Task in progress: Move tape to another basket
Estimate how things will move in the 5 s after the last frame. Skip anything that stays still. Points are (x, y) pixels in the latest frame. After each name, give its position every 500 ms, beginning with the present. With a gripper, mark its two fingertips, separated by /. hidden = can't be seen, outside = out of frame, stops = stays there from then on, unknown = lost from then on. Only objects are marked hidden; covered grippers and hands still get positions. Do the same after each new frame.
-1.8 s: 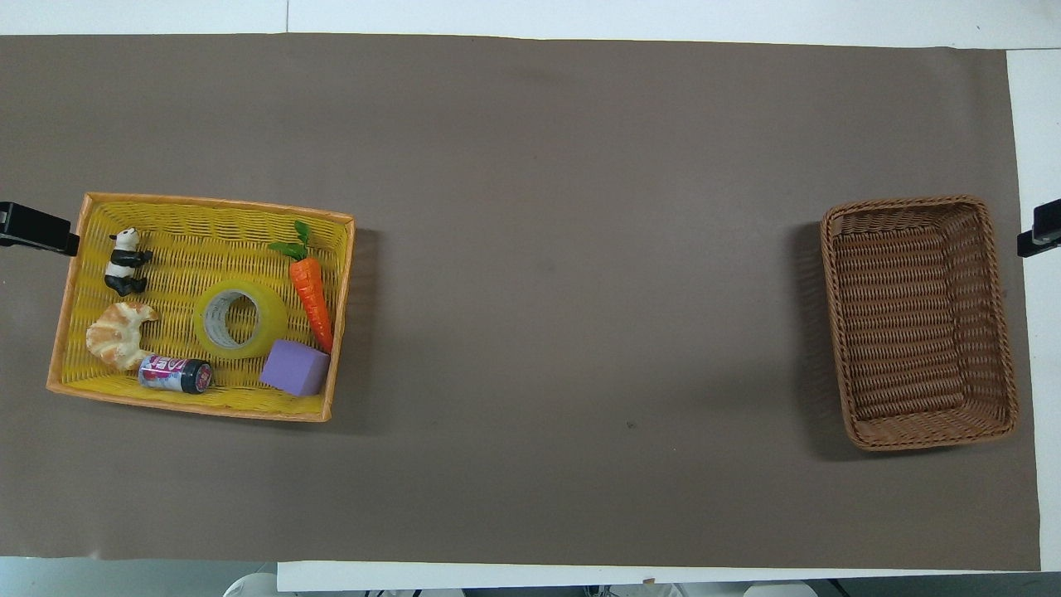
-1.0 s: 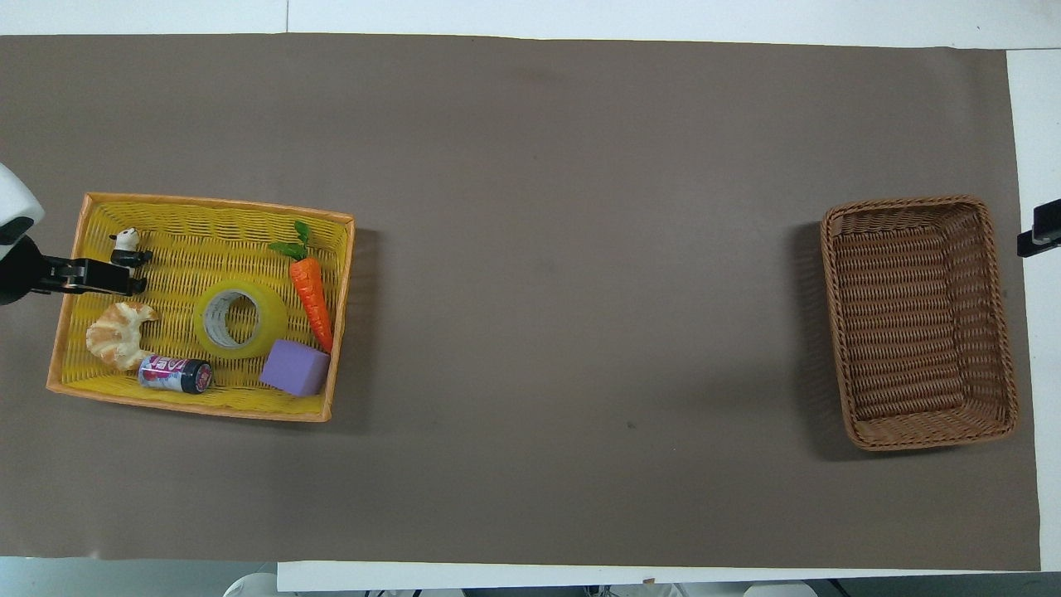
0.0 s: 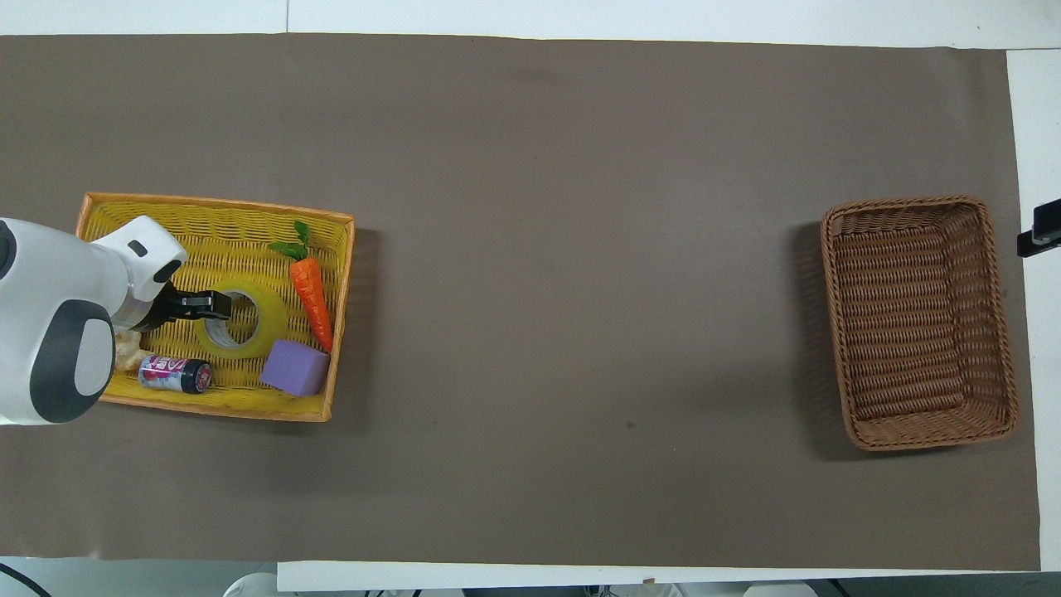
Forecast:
yellow tape roll: (240, 317) (240, 317) (243, 322) (241, 259) (406, 246) (472, 251) (488, 256) (488, 260) (486, 264) (485, 269) (483, 273)
robot's left gripper: (218, 310)/(170, 313) (229, 327)/(192, 329) (228, 326)/(214, 327) (210, 263)/(195, 266) (410, 257)/(395, 263) (455, 264)/(439, 270) (467, 263)/(450, 268) (465, 268)/(449, 272) (462, 272)/(446, 277) (461, 278)/(444, 283) (458, 281)/(441, 286)
robot's right gripper: outside/(1028, 246) outside/(1028, 246) outside/(1028, 246) outside/(1028, 246) outside/(1028, 246) outside/(1028, 246) outside/(970, 256) (868, 242)/(813, 233) (762, 249)/(733, 239) (664, 258)/(630, 251) (571, 279)/(527, 268)

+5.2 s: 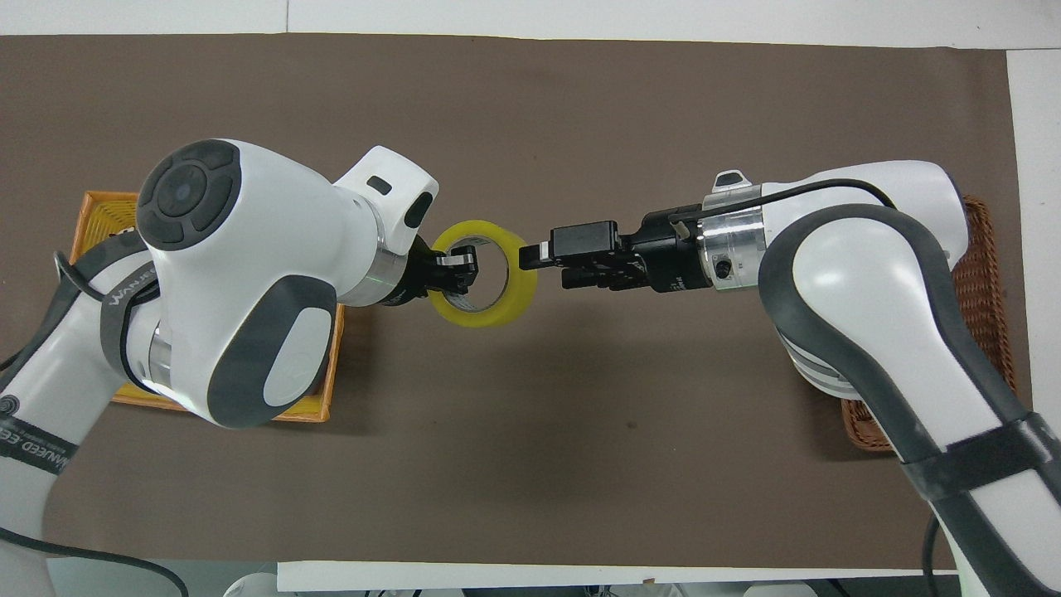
yellow tape roll: (482, 274) (482, 274) (482, 274) (480, 275) (475, 274) (475, 268) (575, 254) (740, 265) (899, 327) (911, 347) (911, 348)
robot's left gripper: (458, 282)/(441, 286) (458, 282)/(441, 286) (457, 282)/(441, 286) (456, 284)/(440, 288) (452, 283)/(436, 287) (458, 275)/(424, 284) (357, 267)/(280, 294) (88, 254)/(6, 270) outside outside (5, 245)/outside
robot's right gripper: (569, 275)/(529, 259) (557, 283)/(519, 264) (555, 286)/(516, 268) (541, 295)/(501, 279) (527, 293)/(504, 285) (528, 287)/(504, 280) (578, 270)/(557, 262) (792, 283)/(783, 275) (954, 344)/(952, 347) (965, 364)/(962, 368) (951, 350)/(945, 353)

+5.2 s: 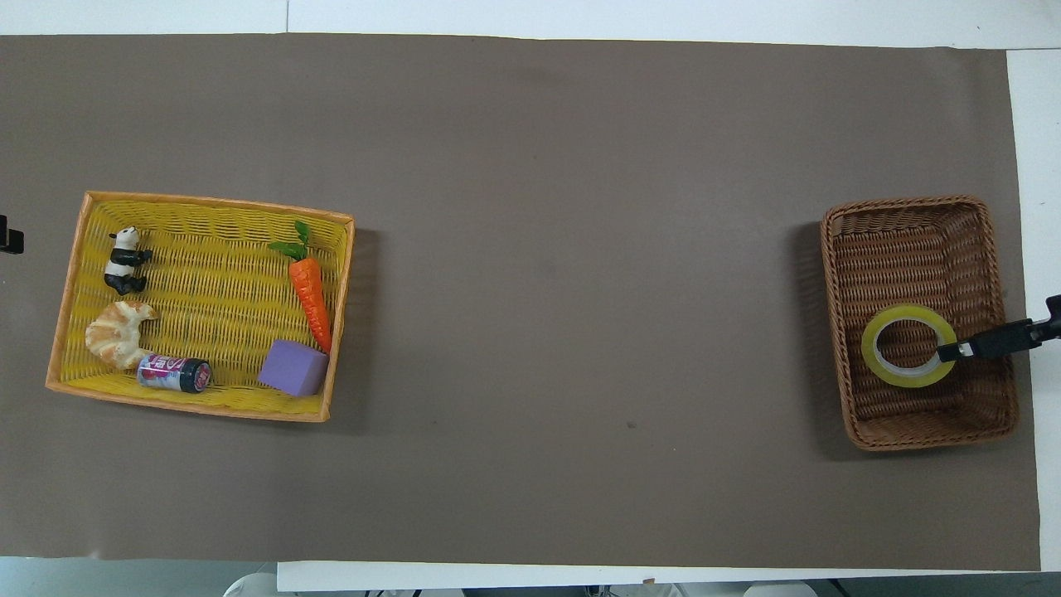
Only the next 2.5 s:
robot's left gripper: (8, 242)/outside (10, 238)/outside (28, 248)/outside (31, 246)/outside (46, 245)/outside (49, 248)/outside
robot's right gripper: (950, 348)/(944, 352) (979, 315)/(954, 332) (1022, 273)/(980, 307) (1031, 293)/(954, 306) outside/(976, 271) outside/(984, 266)

